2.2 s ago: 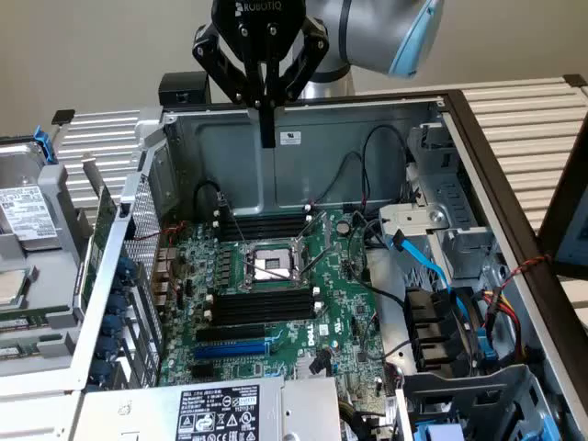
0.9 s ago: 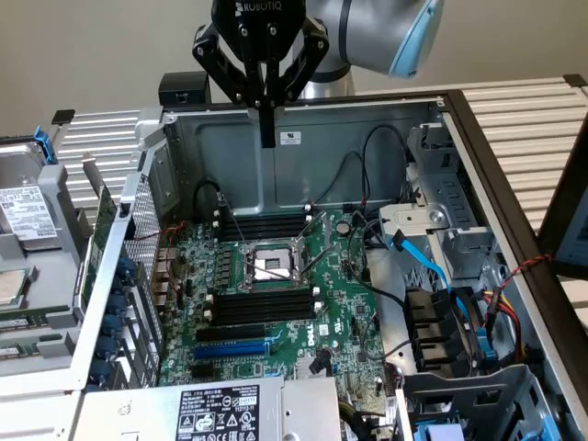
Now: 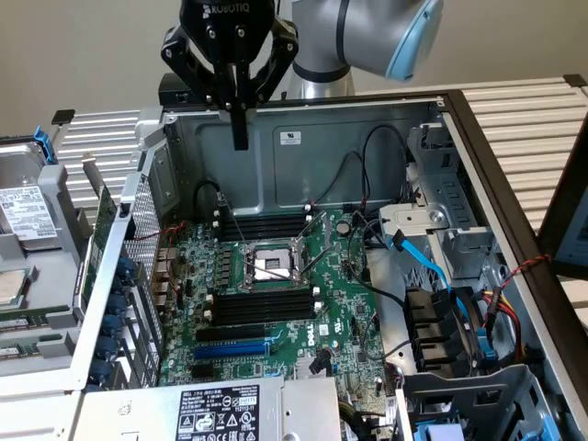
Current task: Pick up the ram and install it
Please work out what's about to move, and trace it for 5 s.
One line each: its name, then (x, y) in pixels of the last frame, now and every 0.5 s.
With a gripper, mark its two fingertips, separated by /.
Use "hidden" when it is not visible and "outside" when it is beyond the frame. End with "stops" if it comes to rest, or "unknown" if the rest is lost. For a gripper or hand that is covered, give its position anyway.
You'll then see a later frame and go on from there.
black Robotiq gripper: (237, 150)/(244, 150) (216, 151)/(223, 151) (195, 153)/(202, 153) (173, 155)/(181, 155) (151, 158)/(159, 157) (129, 160)/(137, 159) (107, 162)/(115, 162) (84, 165)/(93, 164) (63, 169)/(71, 167) (42, 173)/(50, 171) (21, 177)/(29, 175)

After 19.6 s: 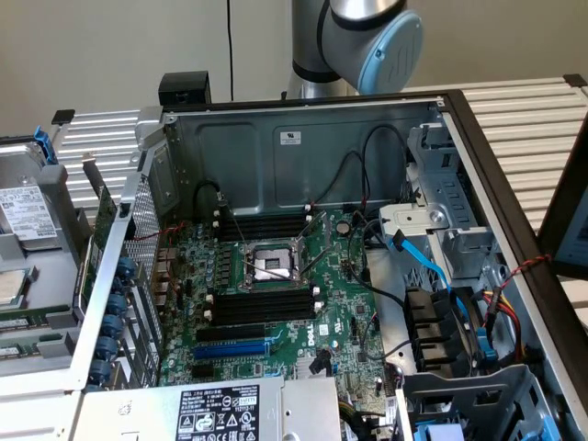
black Robotiq gripper: outside outside outside (0, 275)/(3, 253) (0, 284)/(4, 262) (0, 297)/(6, 274) (0, 309)/(9, 286) (3, 319)/(12, 296) (7, 328)/(16, 305) (12, 334)/(21, 313) (17, 341)/(25, 321)

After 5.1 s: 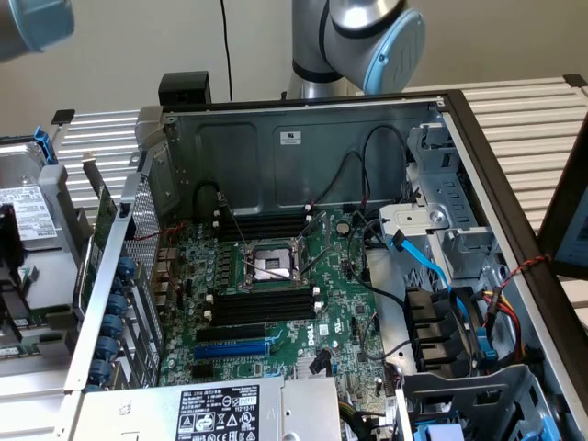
green RAM stick: (13, 351) (13, 351) (13, 351) (13, 351) (13, 349) (12, 346) (12, 342) (11, 338) (8, 326) (3, 313) (1, 305)
black Robotiq gripper: (17, 342)/(26, 322) (21, 346)/(26, 331) (23, 349)/(26, 339) (24, 351)/(26, 344) (24, 350)/(26, 346) (23, 346)/(24, 341) (21, 341)/(23, 337) (20, 337)/(21, 333) (13, 325)/(14, 320) (5, 311)/(5, 306) (0, 302)/(0, 298)

